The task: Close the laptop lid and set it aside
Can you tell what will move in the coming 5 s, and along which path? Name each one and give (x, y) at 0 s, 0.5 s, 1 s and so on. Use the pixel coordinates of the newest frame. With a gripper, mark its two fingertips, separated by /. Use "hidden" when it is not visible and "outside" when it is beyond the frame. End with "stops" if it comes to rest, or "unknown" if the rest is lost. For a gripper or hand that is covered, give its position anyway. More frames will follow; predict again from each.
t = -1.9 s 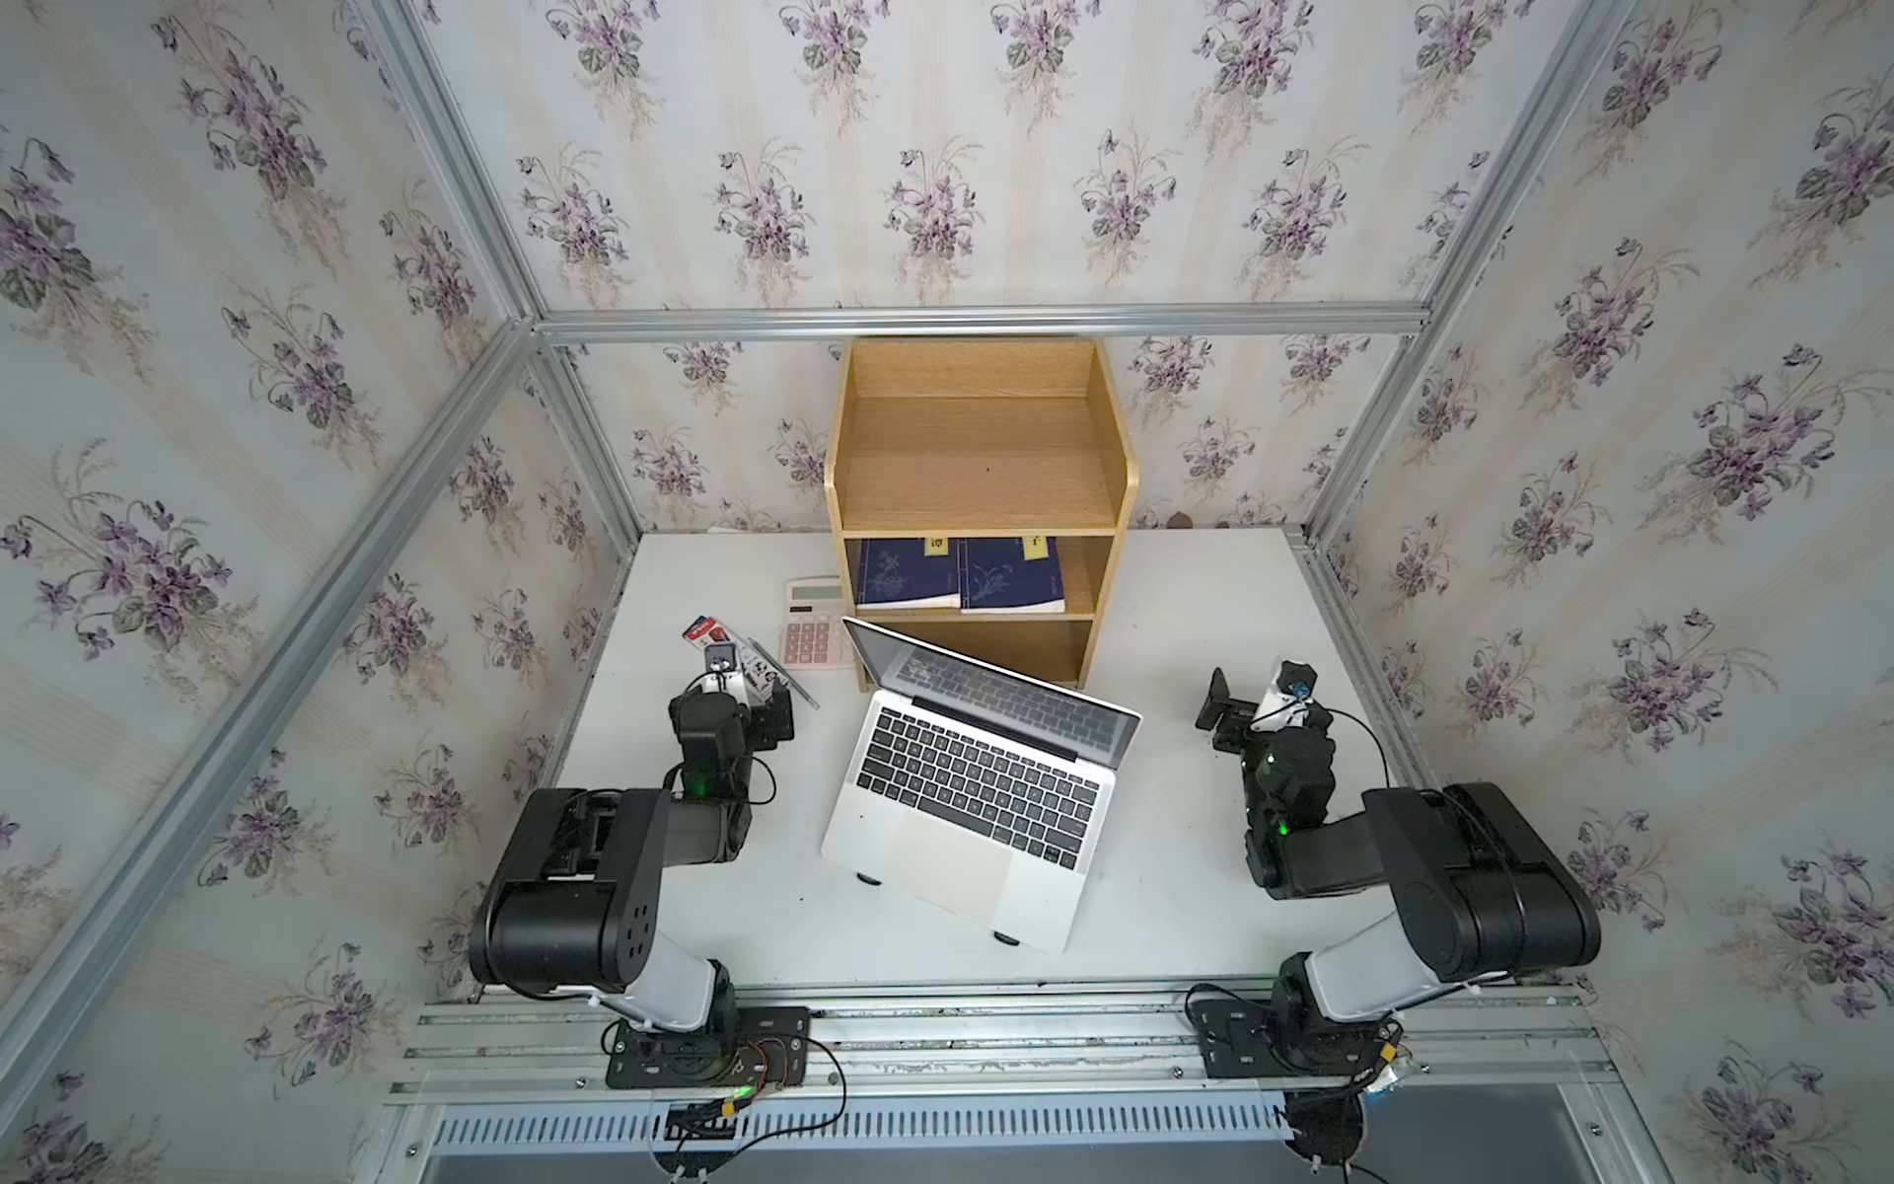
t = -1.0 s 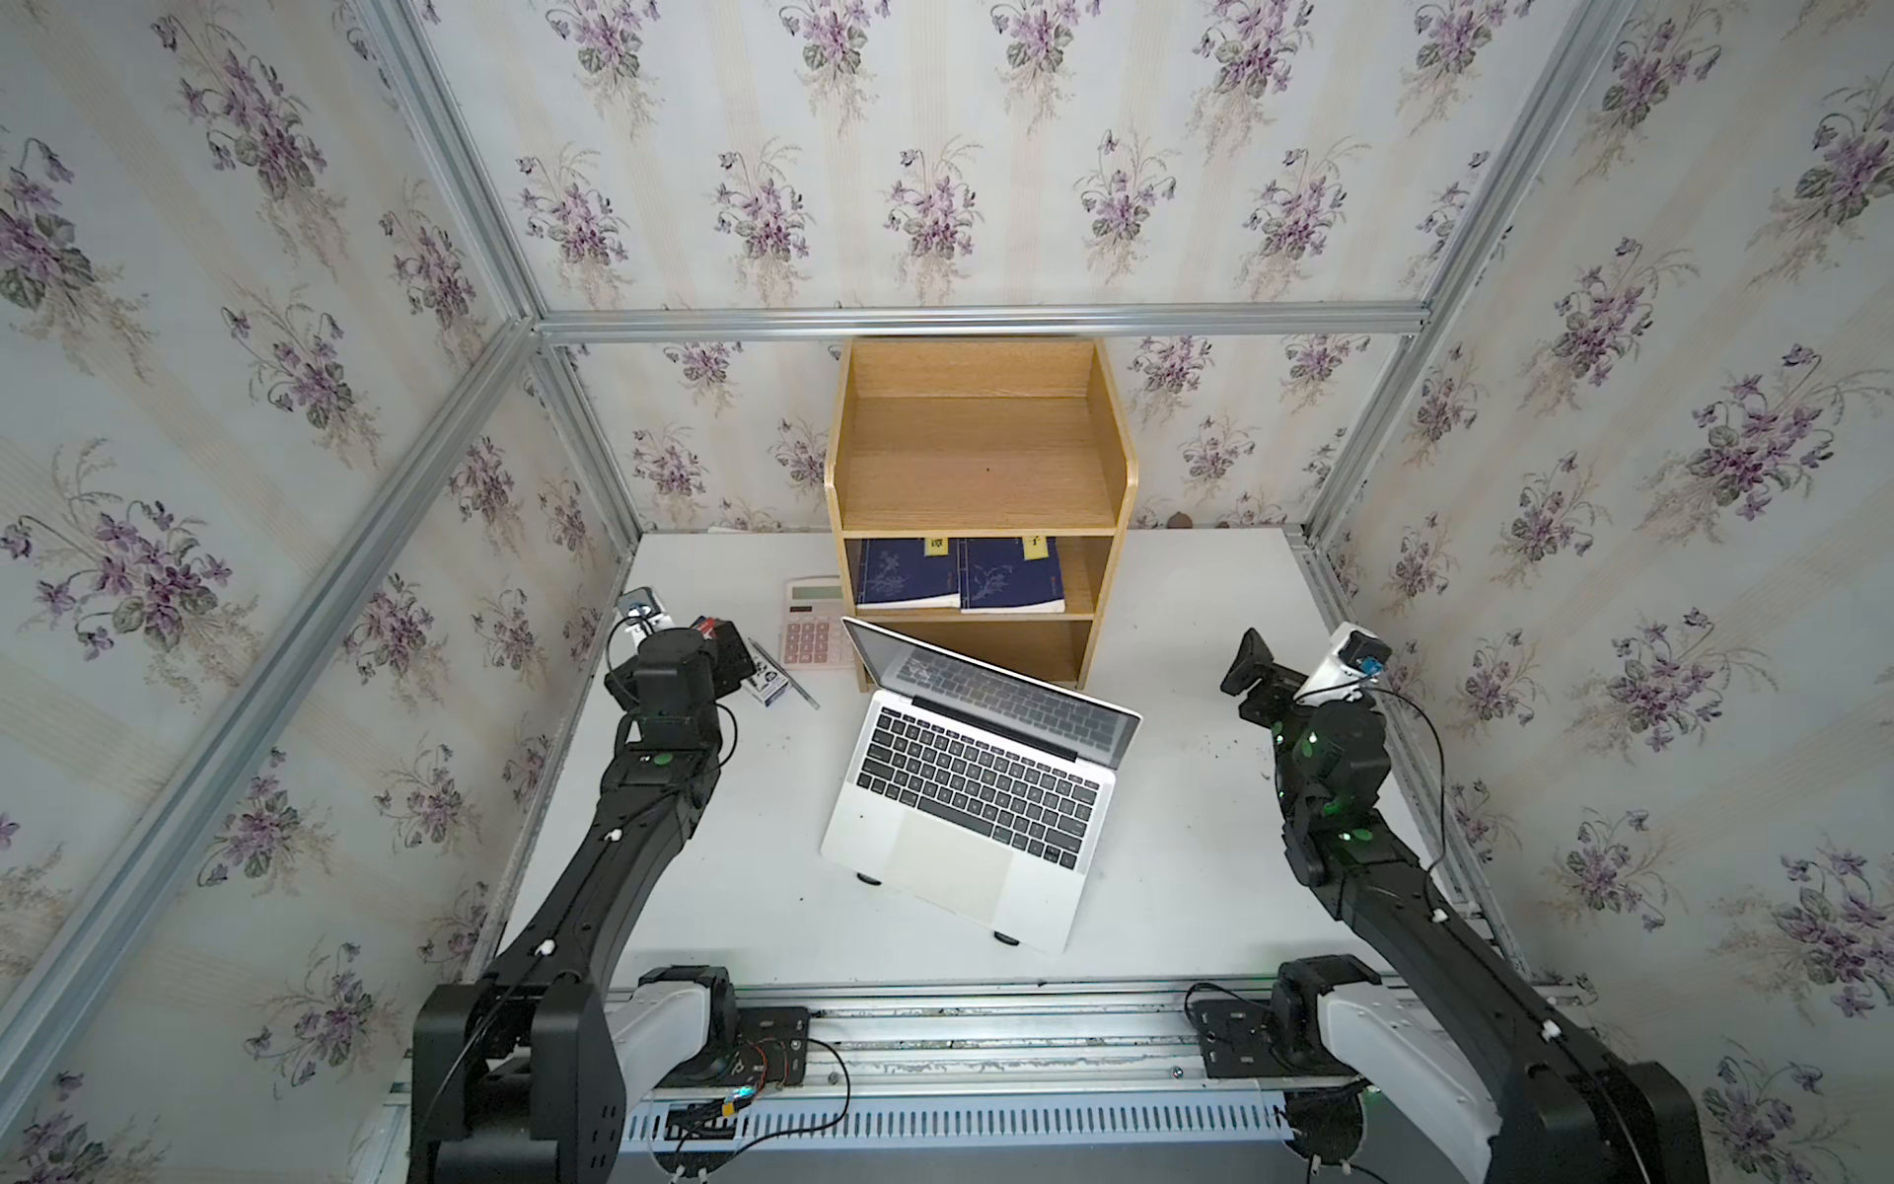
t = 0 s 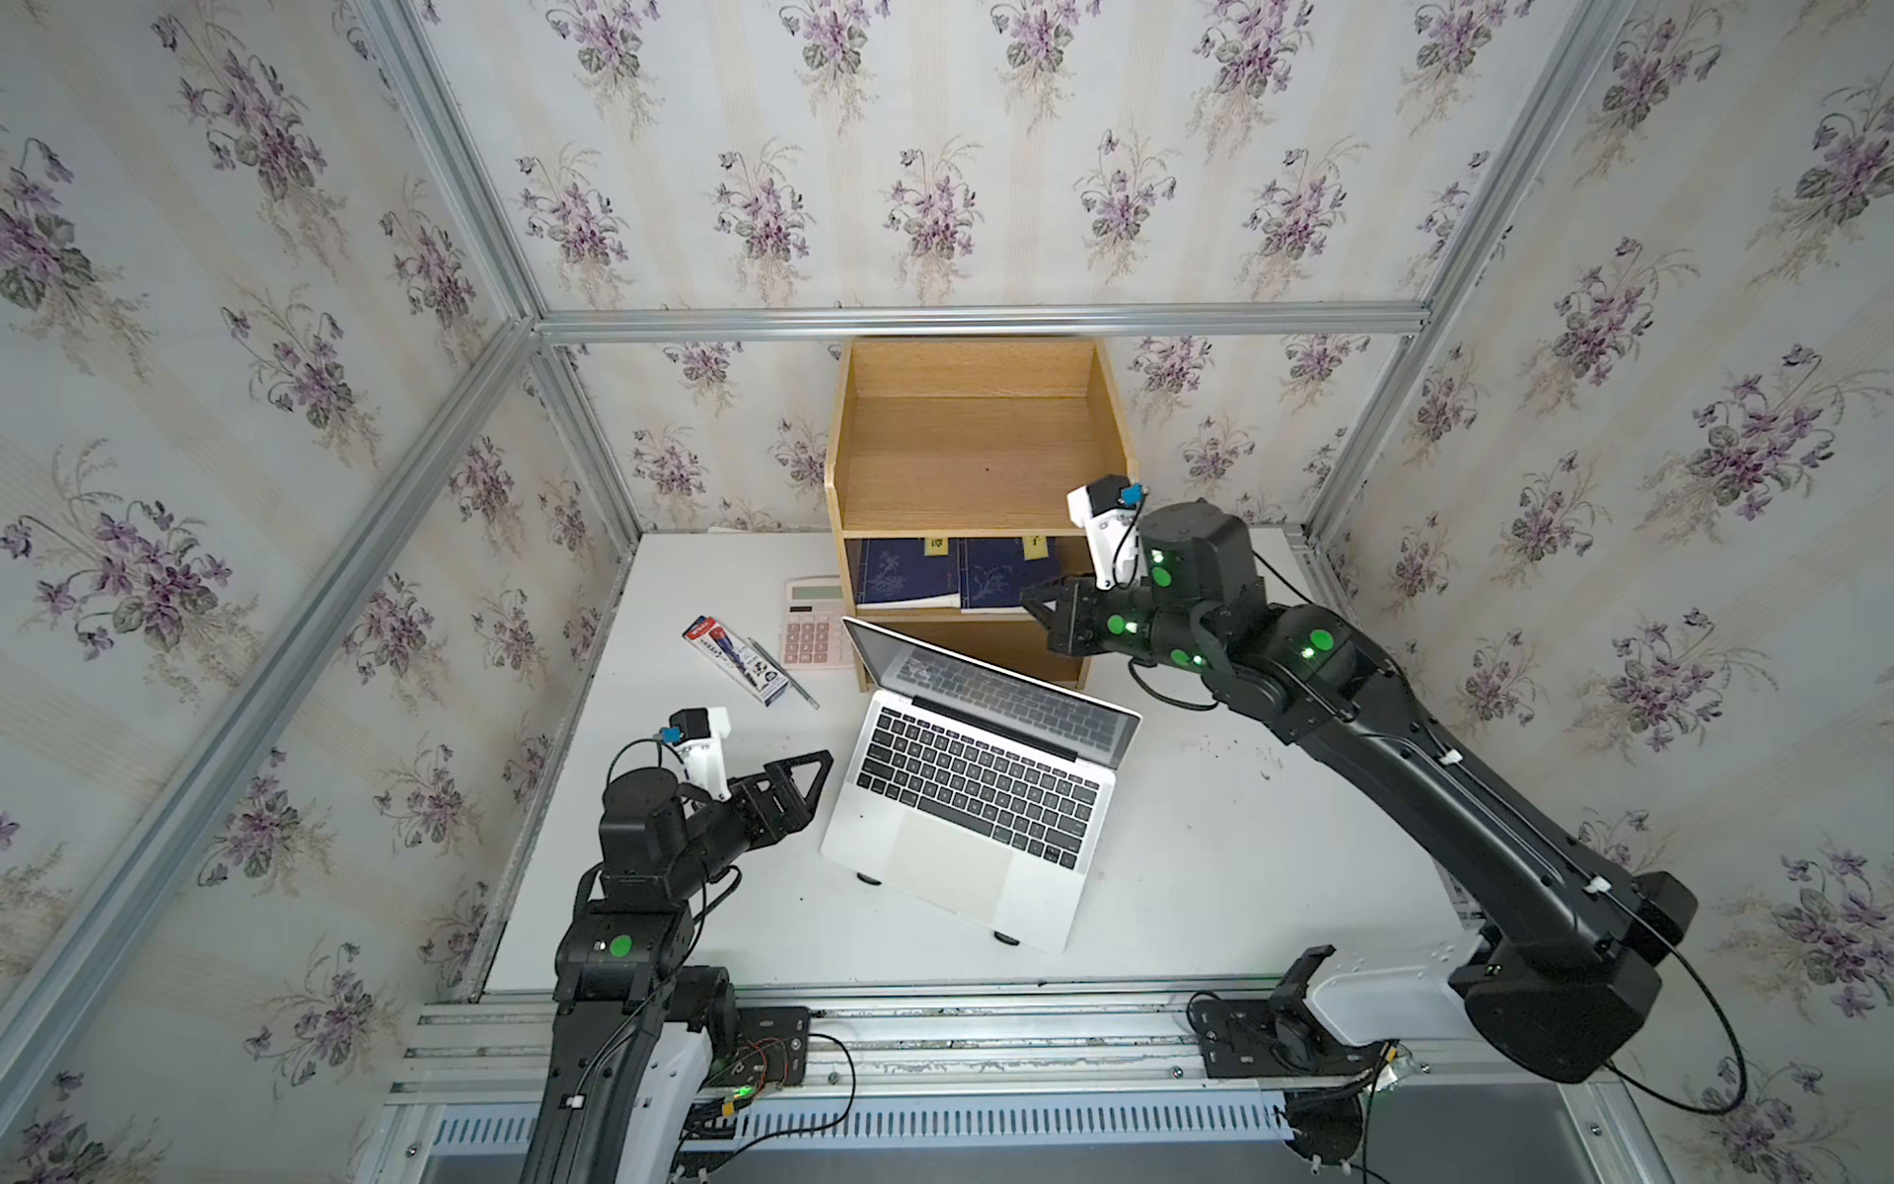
silver laptop: (977, 776) (974, 784) (964, 805) (956, 823) (961, 823) (964, 821) (965, 820) (965, 820) (958, 820) stops
robot's left gripper: (782, 774)/(829, 757) (757, 791)/(808, 767) (696, 793)/(756, 759) (716, 774)/(768, 745) (828, 784)/(857, 767) (866, 796)/(902, 781) (839, 769)/(883, 754) stops
robot's right gripper: (1023, 598)/(1025, 597) (971, 670)/(974, 669) (946, 747)/(950, 745) (932, 824)/(935, 823) (943, 838)/(946, 837) (956, 842)/(958, 841) (996, 819)/(1044, 797) (1081, 807)/(1134, 796) (1075, 815)/(1096, 810) (1049, 826)/(1060, 821) (1041, 832)/(1042, 831)

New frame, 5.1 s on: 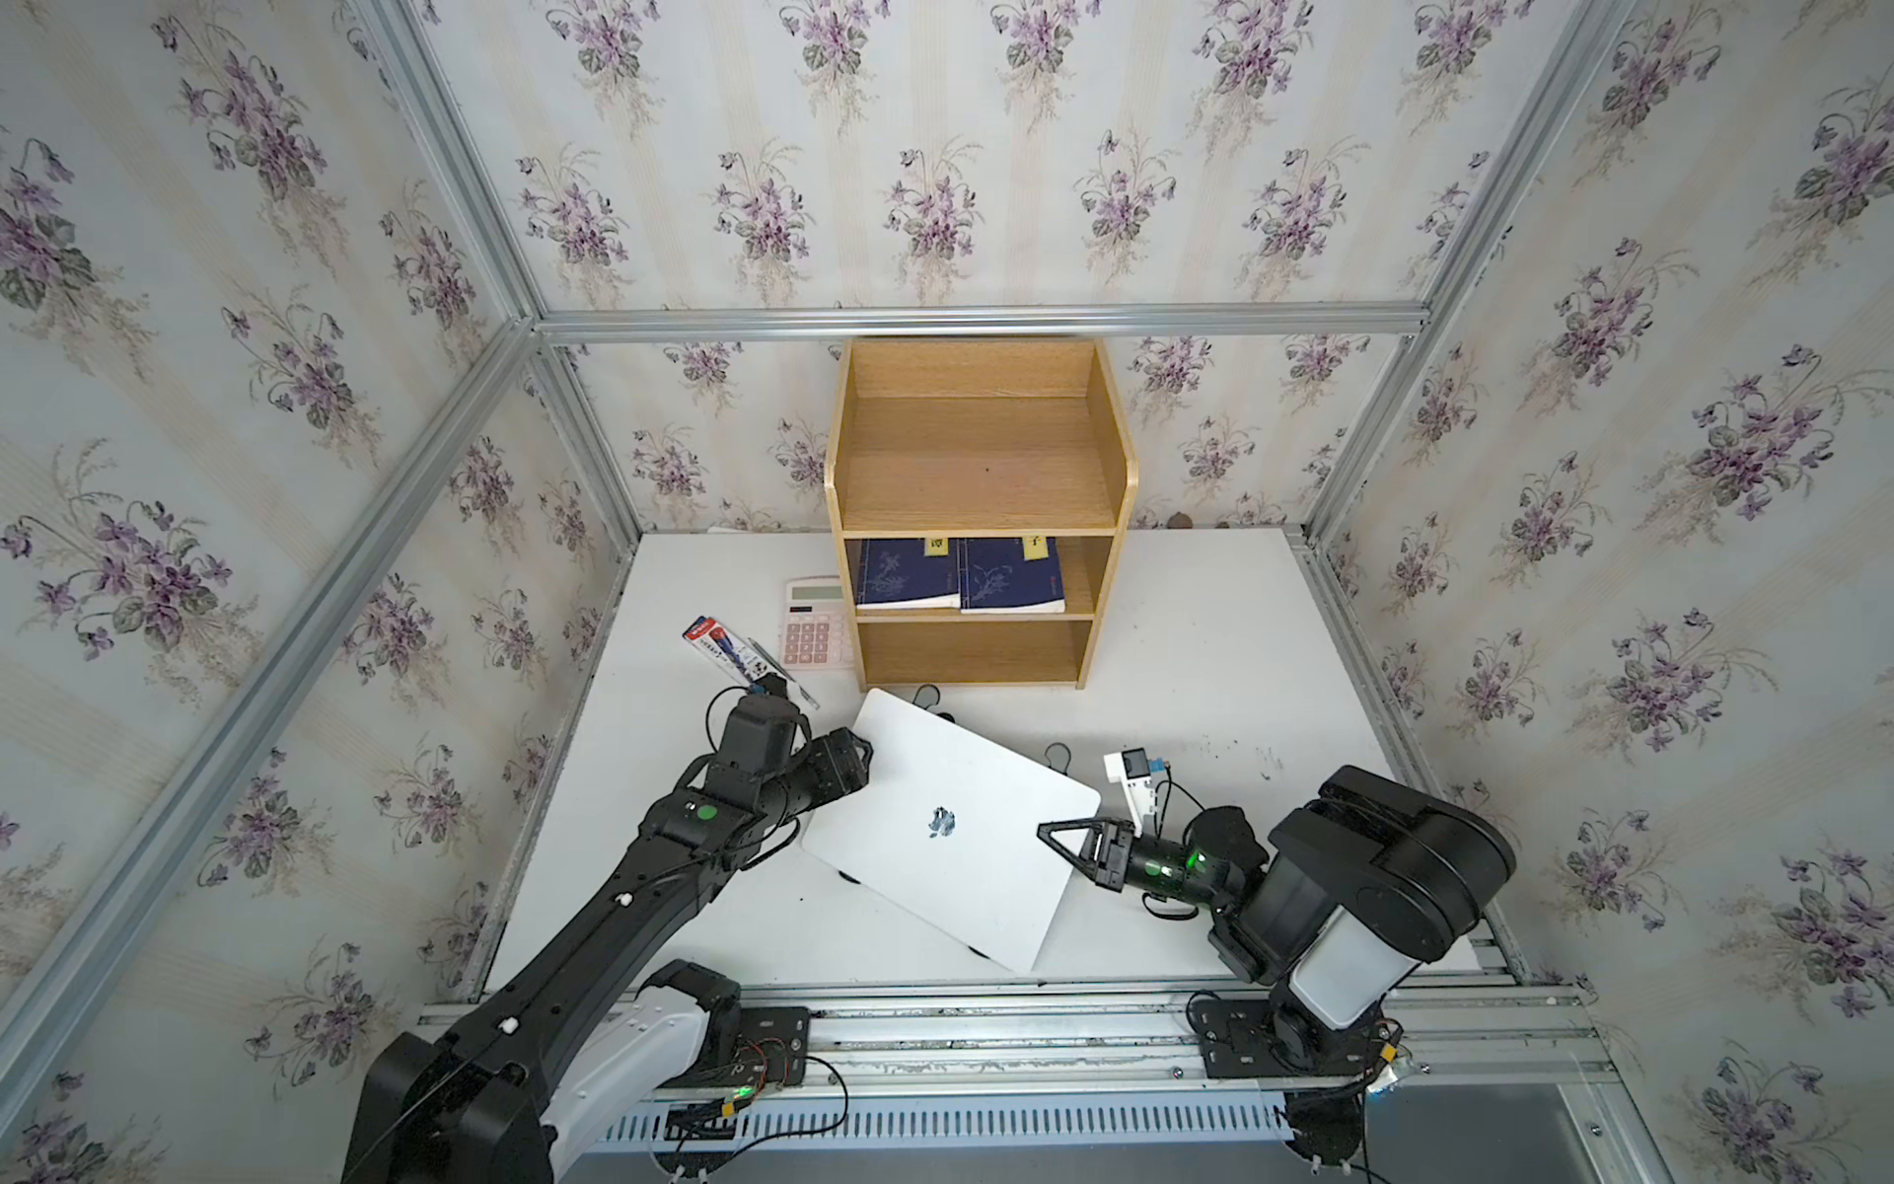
silver laptop: (947, 826) (957, 804) (980, 795) (1014, 750) (1057, 619) (1071, 453) (1012, 435) (988, 474) (969, 492) (959, 494) (950, 485)
robot's left gripper: (818, 770)/(870, 749) (783, 764)/(837, 744) (751, 758)/(805, 744) (747, 757)/(796, 754) (773, 715)/(813, 721) (763, 701)/(803, 701) (753, 709)/(795, 701) (749, 715)/(792, 704) stops
robot's right gripper: (1039, 833)/(1042, 832) (1055, 808)/(1057, 807) (1076, 793)/(1079, 792) (1135, 771)/(1135, 769) (1183, 672)/(1179, 673) (1164, 553)/(1155, 557) (1083, 528)/(1076, 534) (1039, 546)/(1036, 555) (1013, 553)/(1012, 562) (1002, 522)/(998, 549) (985, 500)/(982, 538)

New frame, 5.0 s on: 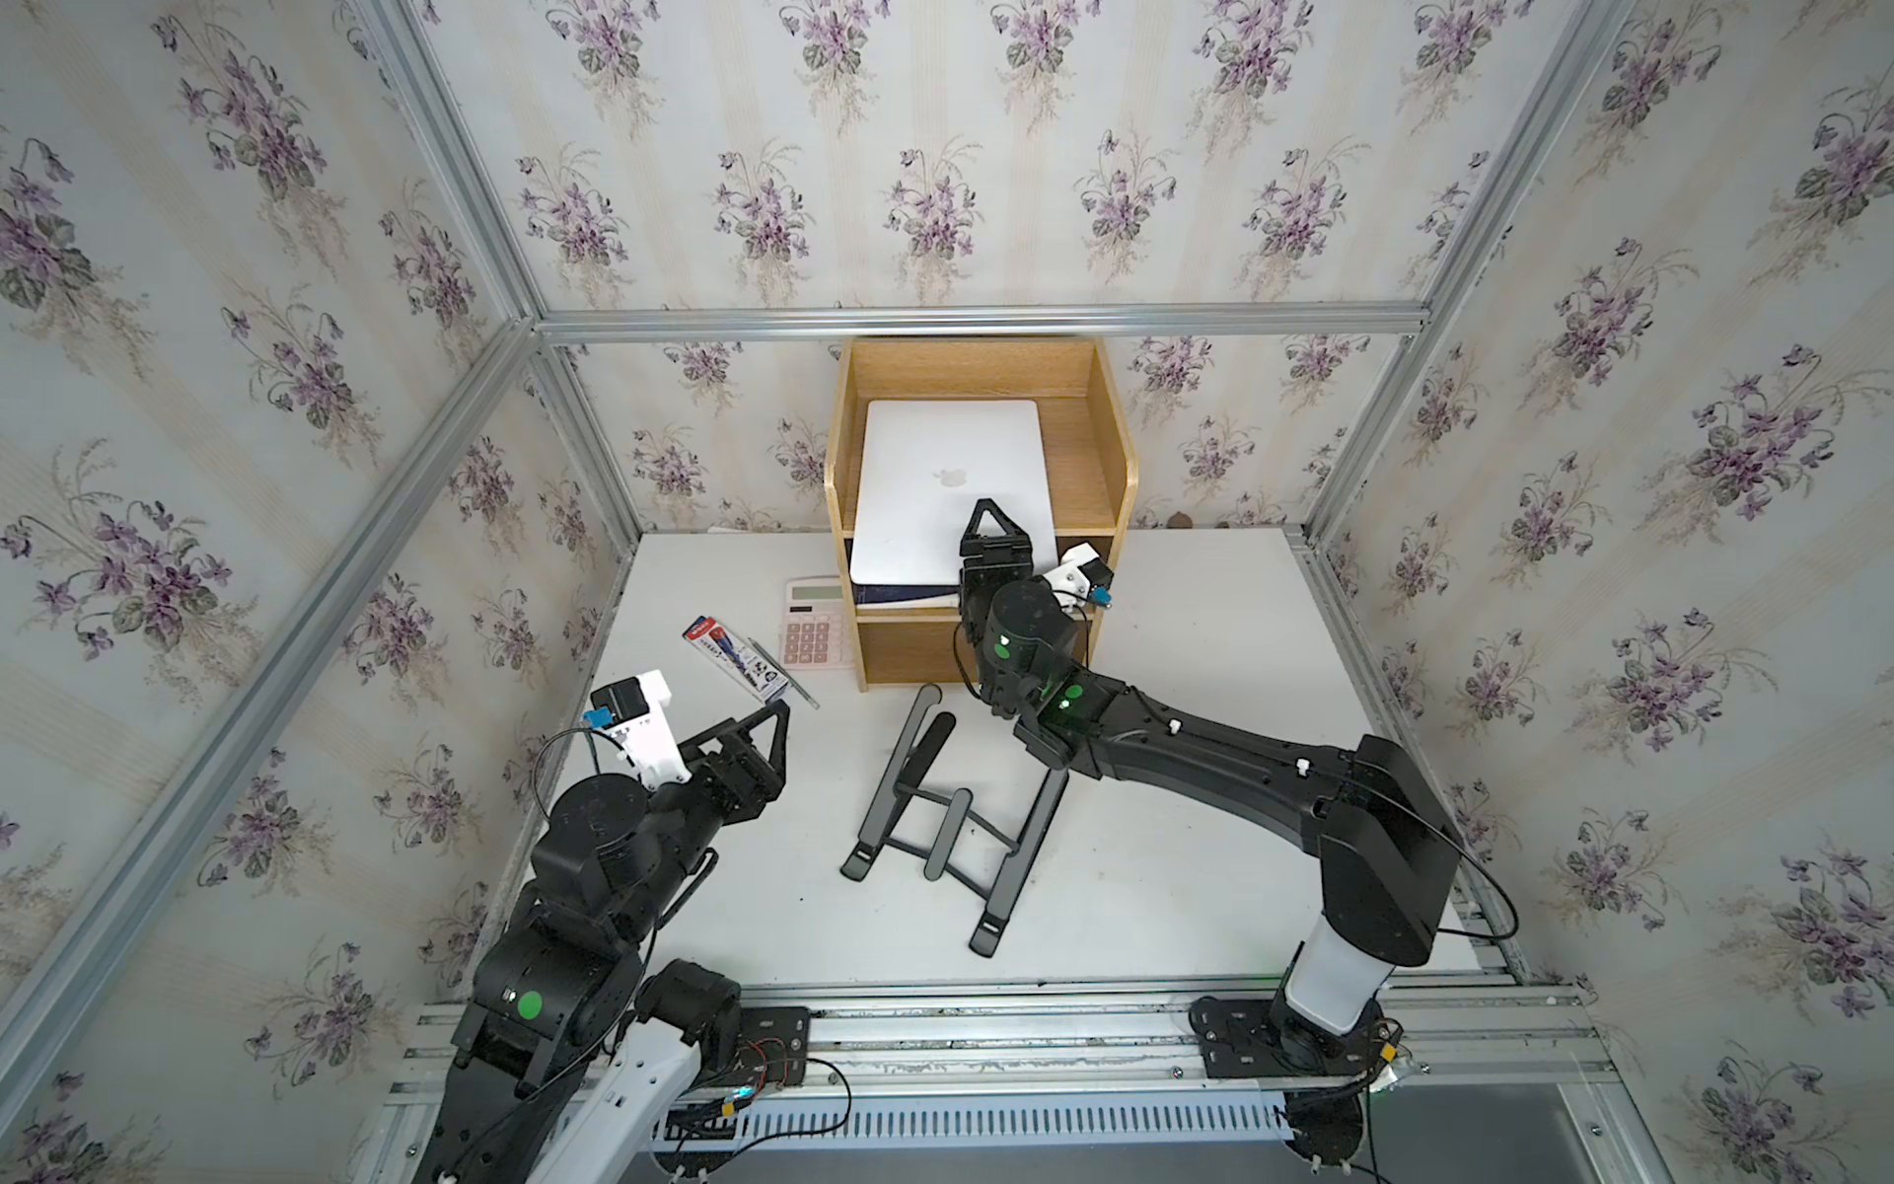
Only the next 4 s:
robot's left gripper: (737, 720)/(784, 704) (723, 722)/(770, 705) (709, 720)/(767, 700) (707, 701)/(787, 676) (697, 715)/(777, 683) (664, 722)/(743, 693) (663, 722)/(737, 697) (695, 699)/(769, 690) (696, 690)/(770, 681)
robot's right gripper: (985, 501)/(982, 538) (958, 475)/(958, 527) (978, 502)/(988, 559) (1090, 584)/(1115, 618) (1201, 661)/(1285, 677) (1219, 659)/(1307, 683) (1228, 683)/(1306, 707) (1219, 680)/(1295, 695) (1217, 673)/(1294, 688)

